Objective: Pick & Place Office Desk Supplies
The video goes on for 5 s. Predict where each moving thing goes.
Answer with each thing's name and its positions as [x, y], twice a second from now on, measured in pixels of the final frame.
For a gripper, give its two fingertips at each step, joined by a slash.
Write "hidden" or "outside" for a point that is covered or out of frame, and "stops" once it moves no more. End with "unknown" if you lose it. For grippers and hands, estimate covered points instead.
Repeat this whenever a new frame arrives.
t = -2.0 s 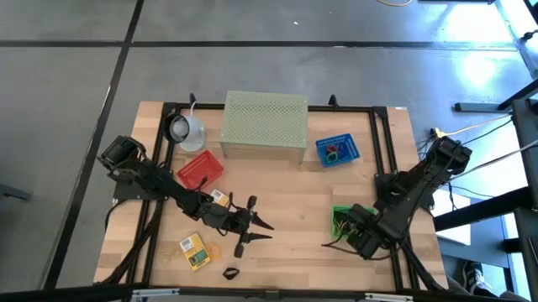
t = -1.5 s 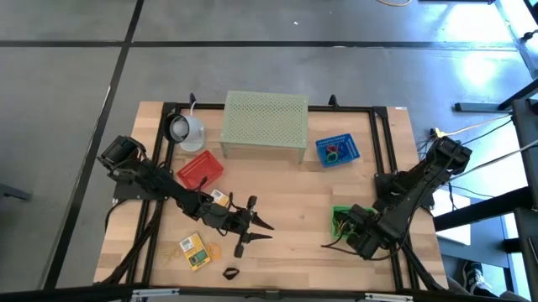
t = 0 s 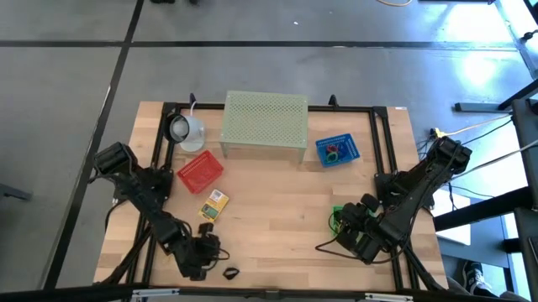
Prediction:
orange hair tie: hidden hidden hidden hidden hidden hidden [237, 248] [258, 249] [268, 242] [273, 238] [274, 236]
robot's left gripper: [219, 254]/[218, 260] [214, 251]/[214, 256] [216, 248]/[216, 256] [216, 256]/[216, 263] [217, 256]/[215, 263] [221, 253]/[221, 254] [239, 251]/[239, 252] [258, 255]/[258, 256] [269, 244]/[268, 245] [271, 241]/[271, 242] [274, 234]/[274, 235]
robot's right gripper: [340, 221]/[347, 211] [340, 221]/[346, 211] [337, 218]/[343, 208] [337, 218]/[343, 208] [337, 218]/[343, 209] [336, 217]/[342, 207] [329, 213]/[336, 203] [305, 228]/[309, 215] [282, 232]/[283, 219] [275, 241]/[275, 227] [273, 237]/[272, 223]

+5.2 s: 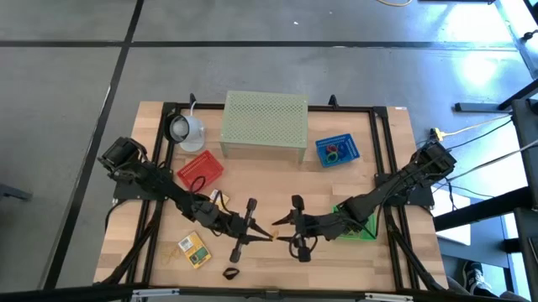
orange hair tie: [275, 236] [275, 236] [275, 237] [274, 238] [292, 216] [316, 190] hidden hidden hidden hidden hidden
robot's left gripper: [273, 238]/[273, 239] [273, 239]/[273, 239] [273, 238]/[273, 239] [272, 239]/[271, 245] [273, 230]/[271, 240] [273, 227]/[272, 237] [273, 226]/[272, 236] [273, 226]/[272, 235] [273, 226]/[272, 236] [273, 226]/[272, 236] [271, 233]/[269, 242]
robot's right gripper: [273, 237]/[272, 224] [274, 239]/[273, 236] [274, 239]/[273, 235] [273, 237]/[273, 236] [289, 214]/[290, 213] [313, 192]/[313, 190] [333, 164]/[334, 163] [344, 149]/[346, 148] [339, 147]/[341, 147] [338, 148]/[342, 146] [333, 152]/[339, 149]

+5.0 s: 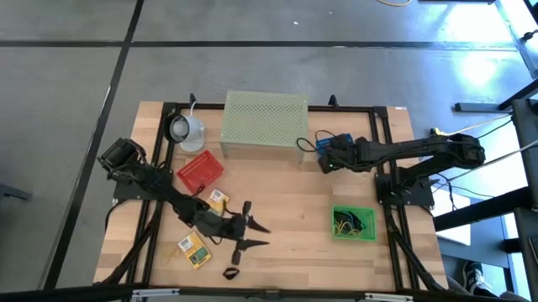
yellow card pack: [195, 251] [195, 251] [195, 251] [195, 250] [195, 250] [194, 247] [193, 245] [194, 244] [210, 237] [235, 227] [261, 218]
robot's left gripper: [271, 233]/[269, 242] [240, 259]/[239, 266] [216, 268]/[217, 275] [193, 270]/[196, 278] [200, 262]/[204, 269] [201, 259]/[204, 267] [199, 256]/[201, 264] [199, 258]/[199, 259] [201, 254]/[201, 254] [226, 237]/[226, 237] [250, 217]/[250, 217]
robot's right gripper: [333, 152]/[339, 149] [316, 166]/[321, 161] [315, 174]/[319, 169] [315, 168]/[320, 163] [316, 166]/[320, 161] [316, 190]/[319, 184] [317, 198]/[320, 192] stops

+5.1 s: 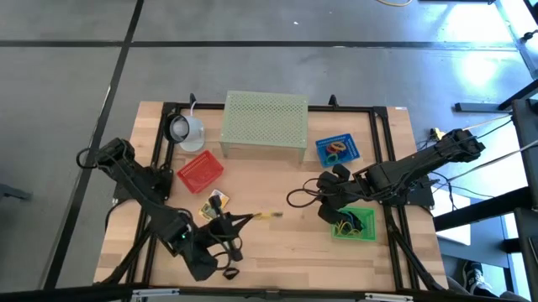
yellow card pack: [266, 216] [263, 205] [255, 190] hidden hidden hidden hidden hidden [204, 175] stops
robot's left gripper: [253, 215]/[253, 215] [265, 203]/[265, 203] [262, 187]/[262, 187] [229, 163]/[229, 163] [204, 154]/[204, 154] [200, 159]/[200, 159] [199, 161]/[203, 163] [211, 177]/[215, 181] [197, 212]/[200, 216] [184, 234]/[186, 238] [172, 249]/[174, 254]
robot's right gripper: [316, 199]/[318, 193] [315, 199]/[318, 193] [315, 199]/[318, 193] [315, 199]/[318, 193] [315, 199]/[317, 193] [315, 199]/[317, 193] [315, 199]/[317, 193] [305, 195]/[308, 189] [297, 192]/[300, 187] [297, 186]/[300, 180] [294, 187]/[298, 182]

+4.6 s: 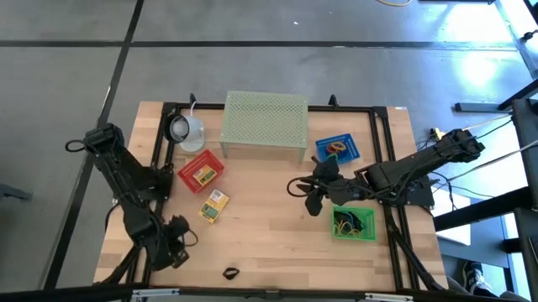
thin yellow rubber band: hidden hidden hidden hidden hidden [251, 195] [260, 190] [274, 201] [281, 205] stops
robot's left gripper: [177, 244]/[180, 248] [173, 248]/[174, 253] [177, 248]/[177, 249] [192, 247]/[192, 247] [234, 231]/[234, 231] [249, 196]/[249, 196] [257, 191]/[257, 191] [271, 201]/[271, 201] [278, 205]/[278, 205] [281, 202]/[281, 202] [286, 206]/[286, 207]
robot's right gripper: [297, 186]/[300, 180] [294, 188]/[297, 182] [294, 187]/[297, 182] [294, 187]/[297, 182] [293, 187]/[297, 182] [291, 198]/[293, 192] [285, 207]/[287, 200] [280, 213]/[281, 206] [278, 213]/[279, 204] [278, 213]/[278, 204] [277, 209]/[278, 201]

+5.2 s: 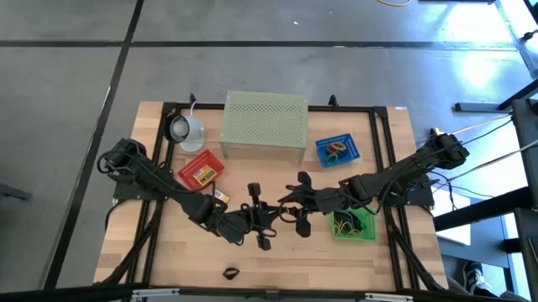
thin yellow rubber band: [283, 204] [283, 204] [288, 194] [293, 185] hidden [342, 226] stops
robot's left gripper: [287, 208]/[287, 208] [287, 216]/[287, 216] [279, 224]/[279, 229] [277, 221]/[276, 229] [277, 221]/[277, 228] [277, 221]/[277, 229] [277, 223]/[276, 231] [256, 241]/[255, 249] [236, 265]/[234, 273] stops
robot's right gripper: [277, 209]/[278, 201] [277, 205]/[277, 205] [279, 199]/[279, 199] [304, 208]/[304, 208] [340, 223]/[340, 223] [353, 221]/[353, 221] [357, 227]/[358, 225] [356, 228]/[362, 220] stops

